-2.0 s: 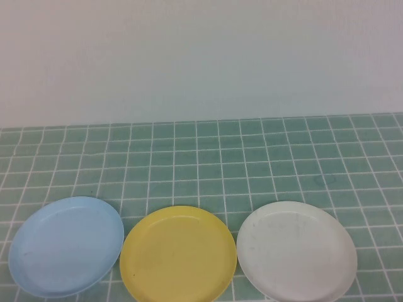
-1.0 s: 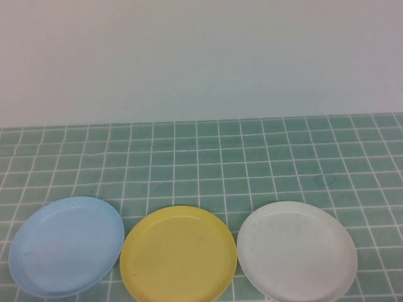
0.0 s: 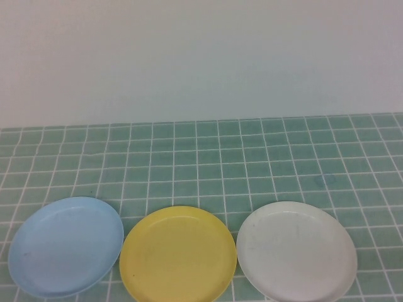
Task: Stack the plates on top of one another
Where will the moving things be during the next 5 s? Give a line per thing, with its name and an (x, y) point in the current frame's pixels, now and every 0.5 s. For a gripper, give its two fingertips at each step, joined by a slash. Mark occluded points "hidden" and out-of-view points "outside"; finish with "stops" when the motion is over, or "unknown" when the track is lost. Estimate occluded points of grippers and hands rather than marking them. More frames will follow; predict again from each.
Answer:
light blue plate: (66, 247) (66, 247) (66, 247) (66, 247) (66, 247) (66, 247) (66, 242) (66, 219) (67, 196) (88, 186) (173, 228)
robot's left gripper: outside outside outside outside/(7, 239) outside outside/(10, 253) outside/(15, 254) (6, 263)/(10, 261) (7, 246)/(8, 245) (25, 179)/(25, 179) (123, 221)/(124, 221)

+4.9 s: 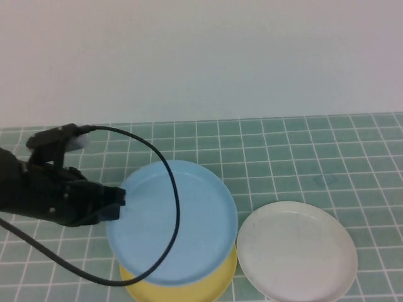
light blue plate: (172, 222) (179, 250) (179, 253) (179, 255) (179, 256) (178, 256) (175, 257) stops
white plate: (297, 252) (297, 252) (297, 252) (297, 252) (297, 252) (296, 252) (295, 252) (300, 260) (305, 267) (308, 266) (299, 231)
robot's left gripper: (113, 213)/(113, 213) (126, 239)/(127, 239) (120, 243)/(129, 242) (106, 230)/(112, 230) (71, 154)/(71, 154) (2, 140)/(2, 140) outside stops
robot's right gripper: outside outside outside outside outside (364, 239)/(378, 238) (337, 253)/(350, 251) (349, 253)/(352, 252) (349, 255)/(356, 253) (354, 249)/(354, 249) (352, 198)/(353, 198)

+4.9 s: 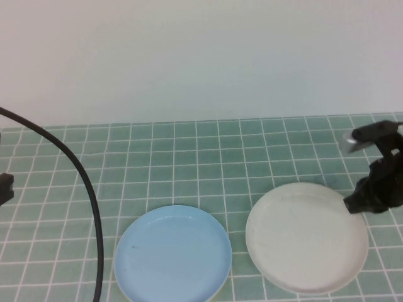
white plate: (307, 238) (268, 200) (207, 223) (176, 254) (174, 260) stops
robot's left gripper: outside outside (11, 146)/(11, 146) (15, 151)/(15, 151) (14, 141)/(14, 141) (12, 161)/(12, 161) outside outside outside outside outside
robot's right gripper: (350, 209)/(351, 209) (346, 138)/(347, 138) (222, 197)/(223, 196) (205, 203)/(205, 202) (207, 221)/(215, 213) (251, 183)/(253, 180) (255, 134)/(255, 134) (262, 138)/(262, 138) (259, 46)/(259, 46) outside outside

